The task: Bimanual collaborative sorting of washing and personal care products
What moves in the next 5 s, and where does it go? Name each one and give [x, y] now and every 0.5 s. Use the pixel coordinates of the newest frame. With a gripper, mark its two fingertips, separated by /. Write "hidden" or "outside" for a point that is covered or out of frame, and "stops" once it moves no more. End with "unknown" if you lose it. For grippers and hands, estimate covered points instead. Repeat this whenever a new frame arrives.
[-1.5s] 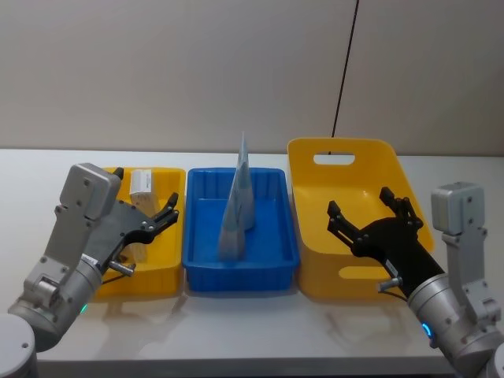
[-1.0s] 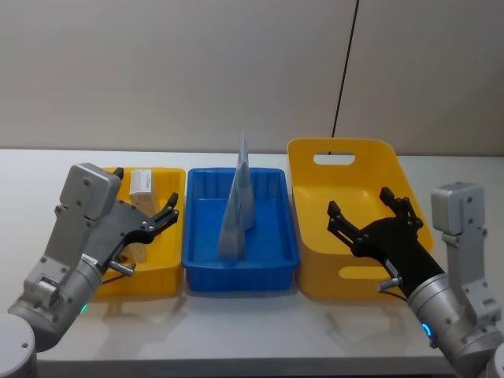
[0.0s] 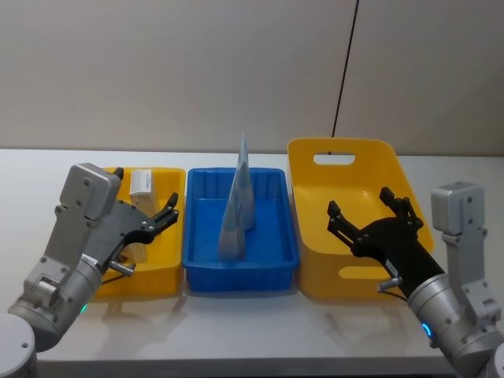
robot's left gripper: [122, 171]/[173, 196] [122, 171]/[173, 196] [122, 171]/[173, 196] [122, 178]/[172, 202] [120, 194]/[170, 215] [107, 204]/[157, 223] [99, 220]/[149, 236] [97, 230]/[145, 243] [92, 228]/[141, 239] [90, 231]/[138, 240] [102, 227]/[149, 237]

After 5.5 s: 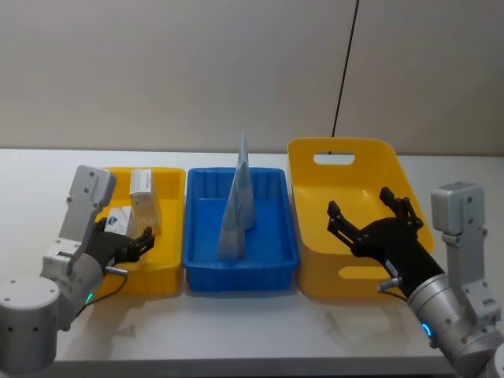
white soap box with blue logo: [124, 234] [129, 233] [130, 232] [137, 223] [141, 202] [153, 198] [177, 228] [202, 270] [221, 303] [236, 317] [242, 317]
robot's left gripper: [105, 221]/[147, 232] [116, 222]/[136, 227] [119, 222]/[136, 227] [124, 208]/[141, 214] [128, 175]/[144, 186] [141, 170]/[155, 186] [172, 203]/[182, 223] [199, 244]/[206, 267] [221, 279]/[226, 304] [238, 290]/[241, 315] [244, 289]/[247, 314]

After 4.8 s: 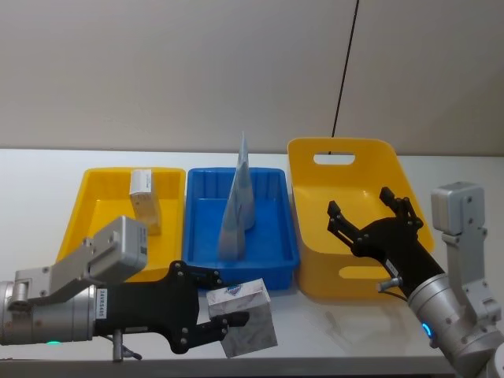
robot's right gripper: [332, 203]/[383, 189] [332, 203]/[383, 189] [328, 206]/[378, 189] [326, 216]/[370, 192] [326, 245]/[361, 209] [324, 299]/[345, 249] [312, 364]/[321, 301] [297, 376]/[305, 311] [288, 375]/[297, 307] [280, 347]/[291, 285] [267, 320]/[280, 265]

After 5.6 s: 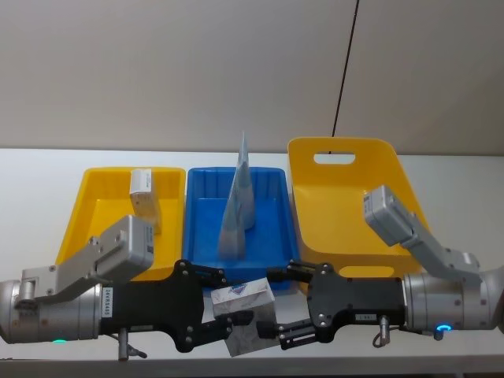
white soap box with blue logo: [246, 317] [246, 317] [246, 317] [246, 317] [246, 317] [246, 317] [246, 321] [245, 321] [248, 321] [254, 325] [265, 324]
robot's left gripper: [247, 289]/[250, 313] [247, 289]/[250, 313] [247, 289]/[250, 313] [247, 289]/[250, 313] [247, 289]/[250, 313] [247, 289]/[250, 313] [247, 289]/[250, 313] [247, 286]/[251, 316] [245, 272]/[253, 331] [241, 260]/[251, 326] [233, 232]/[245, 298]
robot's right gripper: [257, 325]/[267, 272] [262, 346]/[267, 291] [249, 336]/[257, 281] [241, 338]/[249, 281] [245, 351]/[251, 293] [240, 342]/[246, 294] [241, 328]/[244, 305] [240, 326]/[243, 306] [241, 323]/[244, 303] [250, 332]/[253, 311] [260, 331]/[264, 311]

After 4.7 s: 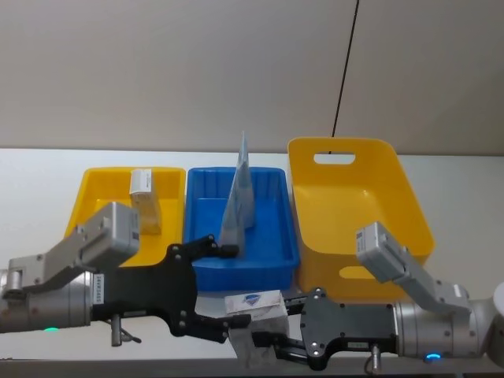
white soap box with blue logo: [257, 328] [269, 321] [291, 286] [327, 242] [359, 203] [380, 181] [394, 167] [391, 167] [385, 174] [382, 199] [383, 241]
robot's left gripper: [238, 251]/[249, 317] [229, 216]/[243, 282] [207, 181]/[230, 242] [177, 169]/[211, 218] [161, 171]/[199, 214] [157, 172]/[196, 213] stops
robot's right gripper: [254, 334]/[257, 313] [264, 325]/[269, 306] [285, 290]/[293, 274] [320, 243]/[332, 231] [353, 200]/[368, 192] [379, 169]/[397, 165] [390, 160]/[409, 159] [384, 164]/[402, 164] [376, 173]/[394, 171] [375, 178]/[392, 176] [363, 181]/[402, 176]

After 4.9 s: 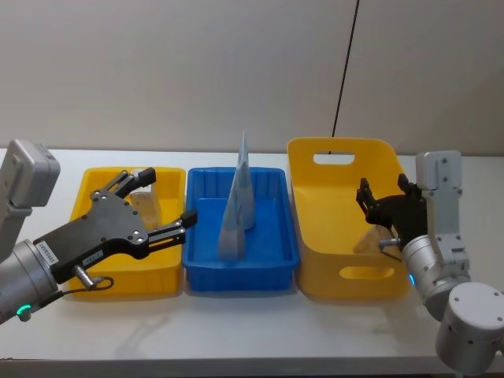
white soap box with blue logo: [381, 240] [393, 245] [393, 245] [393, 245] [393, 245] hidden hidden [393, 245] stops
robot's right gripper: [366, 180]/[400, 176] [358, 182]/[408, 176] [358, 183]/[408, 176] [353, 184]/[402, 177] [325, 186]/[372, 174] [283, 192]/[327, 175] [249, 214]/[291, 191] [237, 215]/[280, 191] [225, 218]/[269, 193] [218, 214]/[262, 191] [213, 200]/[257, 179]

